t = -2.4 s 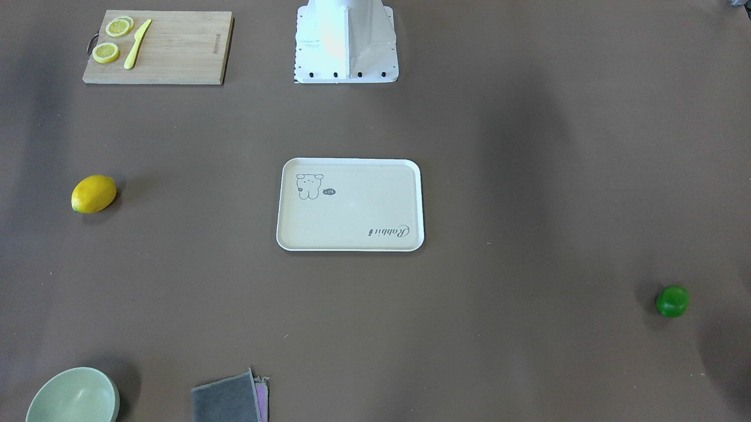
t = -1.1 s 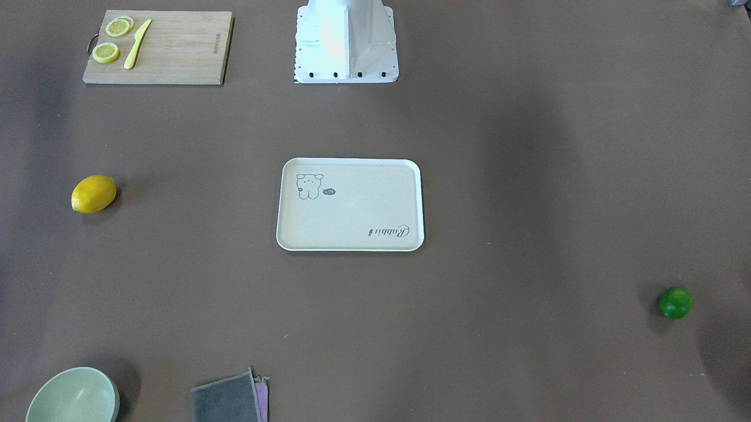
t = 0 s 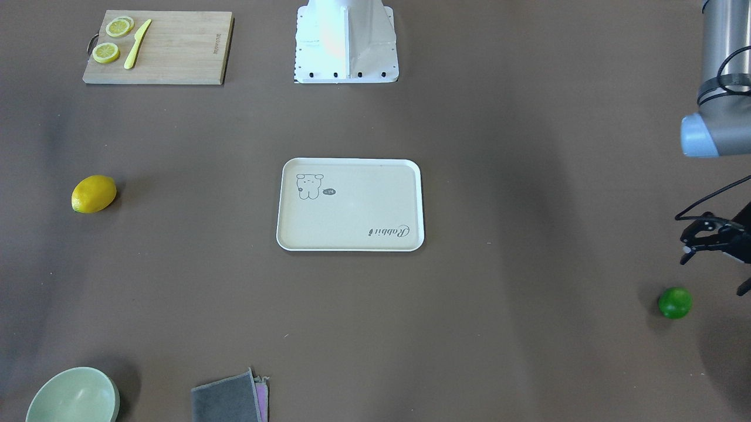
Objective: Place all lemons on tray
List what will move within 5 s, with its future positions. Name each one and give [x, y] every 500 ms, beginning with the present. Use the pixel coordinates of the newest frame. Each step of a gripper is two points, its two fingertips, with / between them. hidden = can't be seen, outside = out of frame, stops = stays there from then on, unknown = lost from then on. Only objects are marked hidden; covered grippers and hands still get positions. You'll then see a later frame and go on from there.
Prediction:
green lime: [675, 302] [675, 302] [675, 303] [675, 304] [675, 305] [654, 298] [559, 262] [473, 234] [414, 227] [372, 221] [374, 219]
robot's left gripper: [737, 291]/[685, 263] [706, 306]/[659, 281] [713, 310]/[666, 286] [701, 313]/[656, 289] [689, 309]/[660, 294] [682, 307]/[656, 293] [583, 274]/[559, 262] [474, 232]/[453, 222] [409, 213]/[388, 205] [412, 211]/[374, 194] [487, 225]/[446, 205]

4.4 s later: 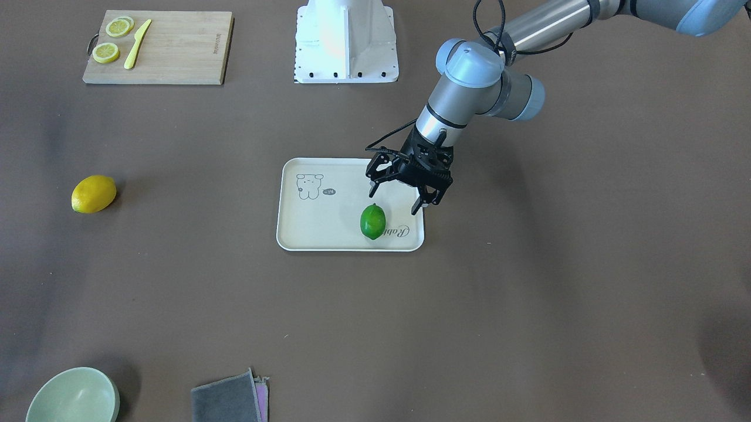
yellow lemon: [94, 193] [94, 193] [94, 193] [94, 193] [94, 193] [94, 193] [108, 190] [130, 184] [188, 188] [247, 193] [306, 198]
robot's left gripper: [411, 211]/[375, 196] [448, 220]/[408, 201] [581, 230]/[538, 208] [601, 230]/[558, 208] stops
robot's right gripper: outside outside [31, 176]/outside [67, 191]/[25, 181] [98, 197]/[61, 183] [108, 202]/[72, 189] [109, 205]/[83, 196] [146, 194]/[118, 185] [244, 181]/[214, 175] [315, 197]/[286, 191] [331, 205]/[295, 199]

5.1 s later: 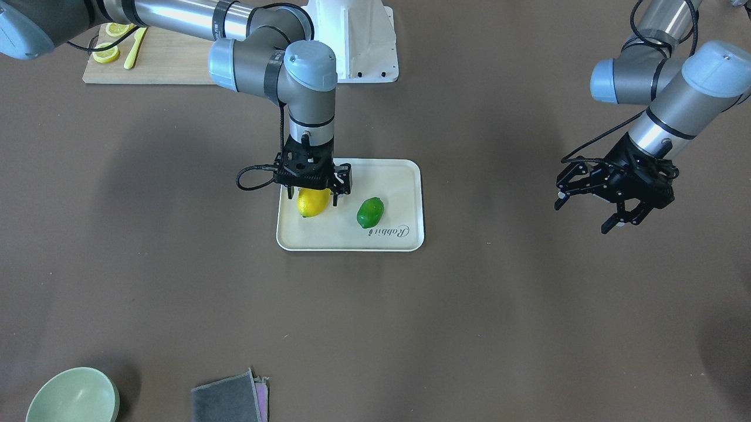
robot's left gripper: [600, 230]/[558, 208] [603, 230]/[561, 209] [643, 226]/[599, 208] [720, 214]/[675, 196] [748, 198]/[707, 189] outside outside outside stops
robot's right gripper: [333, 205]/[294, 199] [306, 201]/[260, 196] [158, 197]/[101, 201] outside outside outside outside outside outside outside outside

